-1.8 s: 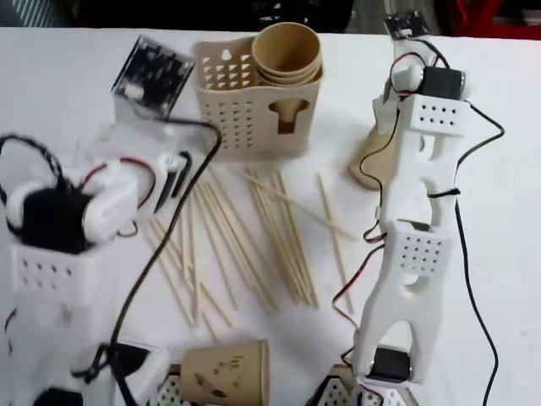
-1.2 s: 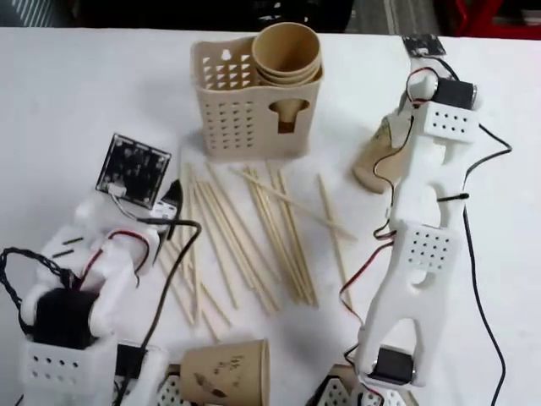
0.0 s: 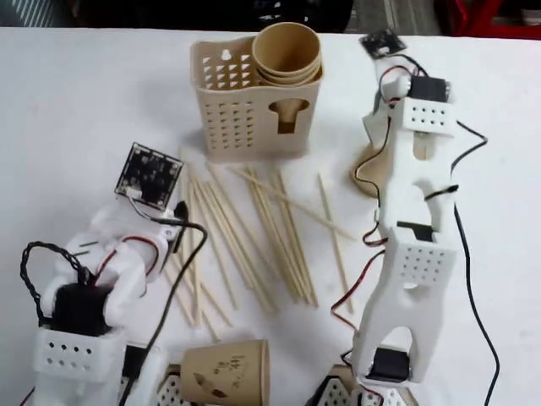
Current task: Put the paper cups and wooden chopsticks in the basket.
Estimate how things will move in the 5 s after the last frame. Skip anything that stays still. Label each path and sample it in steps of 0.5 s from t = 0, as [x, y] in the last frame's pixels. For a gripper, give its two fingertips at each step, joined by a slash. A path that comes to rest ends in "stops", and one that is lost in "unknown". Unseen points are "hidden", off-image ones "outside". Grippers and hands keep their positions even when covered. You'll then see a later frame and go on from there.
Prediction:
brown paper cup: [385, 164] [389, 193] [424, 187] [428, 150] [373, 84] [296, 59] [290, 62] stops
left gripper: [175, 204]/[183, 202] [176, 205]/[184, 203] [176, 206]/[185, 204] [178, 211]/[186, 210] [176, 214]/[185, 213] [165, 216]/[173, 215] [162, 215]/[171, 214] [161, 215]/[169, 214] [138, 212]/[147, 211] [129, 211]/[139, 211] [129, 211]/[139, 211]
right gripper: [382, 153]/[416, 156] [393, 167]/[420, 164] [410, 163]/[428, 162] [415, 128]/[430, 127] [359, 68]/[374, 62] [296, 51]/[309, 44] [293, 58]/[309, 49] [292, 71]/[312, 59] [296, 129]/[322, 111] [293, 237]/[317, 209] [284, 307]/[296, 267]

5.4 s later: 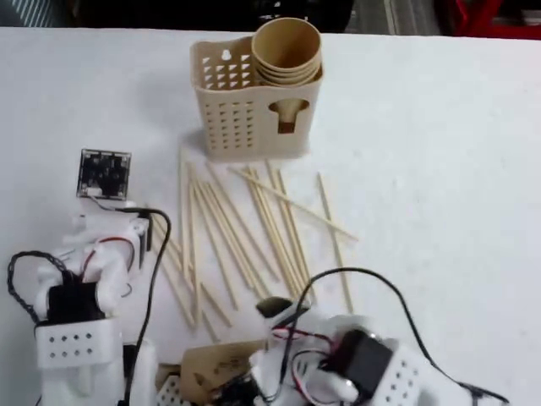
brown paper cup: [227, 375] [224, 375] [231, 386] [270, 336] [276, 243] [278, 157] [274, 81] [274, 39] [280, 46] [285, 54] [287, 57]
right gripper: [252, 343]/[258, 305] [235, 365]/[238, 338] [237, 365]/[244, 340] [271, 298]/[279, 278] [290, 216]/[301, 198] [303, 139]/[315, 125] [305, 71]/[318, 60] [310, 33]/[325, 24] [317, 40]/[337, 32] [324, 47]/[350, 39] [330, 84]/[358, 77]

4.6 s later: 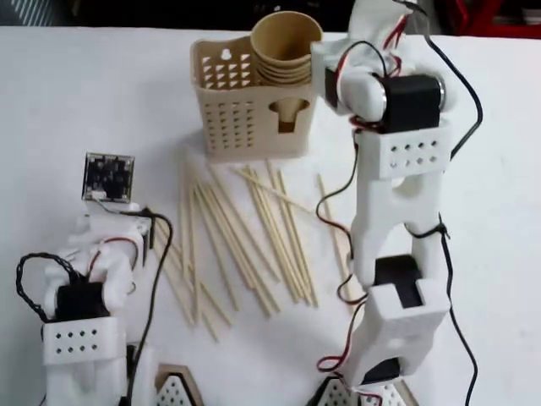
pair of wooden chopsticks: [276, 233] [276, 233] [276, 233] [276, 233] [276, 233] [277, 234] [282, 240] [283, 246] [267, 194] [252, 143] [240, 97]
wooden chopstick: [287, 228] [287, 228] [287, 228] [287, 228] [287, 228] [287, 229] [286, 237] [287, 248] [276, 205] [265, 163] [256, 127]
wooden chopstick: [298, 239] [298, 239] [298, 239] [298, 239] [298, 239] [297, 239] [293, 246] [296, 270] [299, 282] [302, 295] [304, 304]
right gripper: [325, 48]/[353, 41] [331, 93]/[359, 86] [310, 188]/[337, 176] [283, 231]/[310, 218] [263, 243]/[293, 230] [266, 243]/[293, 231] [274, 240]/[288, 233] [273, 241]/[286, 234] [262, 207]/[277, 200] [251, 173]/[268, 167] [242, 142]/[261, 137]

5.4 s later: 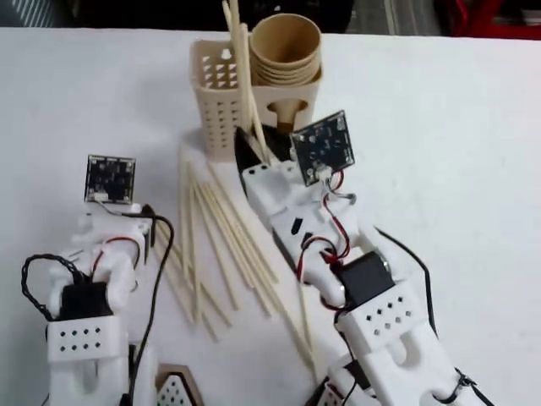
pair of wooden chopsticks: [242, 80] [238, 47] [237, 21] [236, 39] [219, 66] [217, 82] [218, 85] stops
wooden chopstick: [255, 118] [254, 140] [270, 264] [272, 262] [272, 262] [272, 262] [272, 262] [274, 259] stops
left gripper: [134, 211]/[147, 205] [134, 211]/[147, 205] [134, 211]/[147, 205] [134, 211]/[147, 205] [134, 211]/[147, 205] [134, 211]/[147, 205] [134, 211]/[154, 206] [144, 214]/[172, 218] [155, 218]/[189, 228] [164, 219]/[194, 229] [171, 220]/[194, 228]
right gripper: [239, 128]/[259, 125] [224, 72]/[244, 67] [227, 25]/[247, 20] [229, 43]/[244, 41] [225, 70]/[244, 68] [222, 109]/[238, 106] [261, 170]/[270, 168] [290, 205]/[297, 202] [304, 218]/[311, 213] stops

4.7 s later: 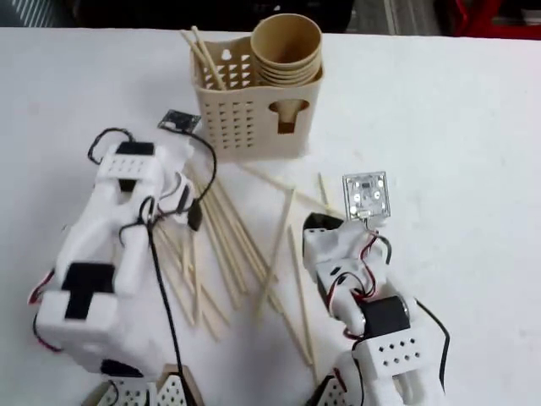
pair of wooden chopsticks: [187, 222] [182, 224] [169, 220] [144, 207] [138, 181] hidden hidden hidden hidden [253, 58] [255, 71]
left gripper: [167, 220]/[195, 229] [174, 220]/[193, 227] [167, 218]/[180, 223] [140, 211]/[153, 215] [135, 177]/[148, 181] [165, 111]/[178, 113] [204, 36]/[216, 36] [230, 13]/[242, 14] [235, 16]/[249, 15] [222, 26]/[240, 22] [182, 55]/[209, 54]

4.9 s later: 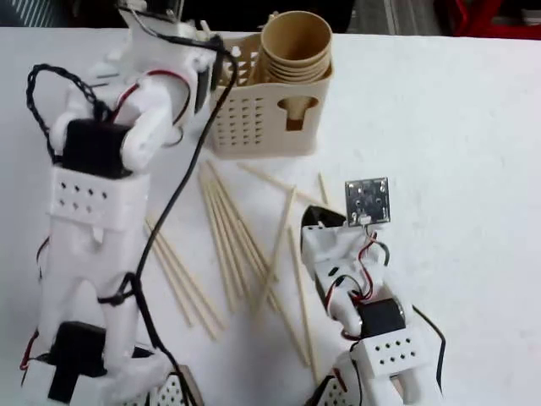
bundle of wooden chopsticks: [176, 270] [176, 270] [176, 270] [176, 270] [176, 270] [176, 270] [176, 270] [175, 271] [161, 266] [156, 256] [149, 241]
left gripper: [193, 41]/[218, 38] [138, 114]/[172, 117] [110, 166]/[156, 165] [114, 214]/[156, 214] [130, 227]/[170, 228] [143, 240]/[183, 241] [150, 247]/[187, 250] [156, 246]/[176, 250] [158, 244]/[171, 248] [156, 236]/[167, 239] [150, 211]/[161, 215]

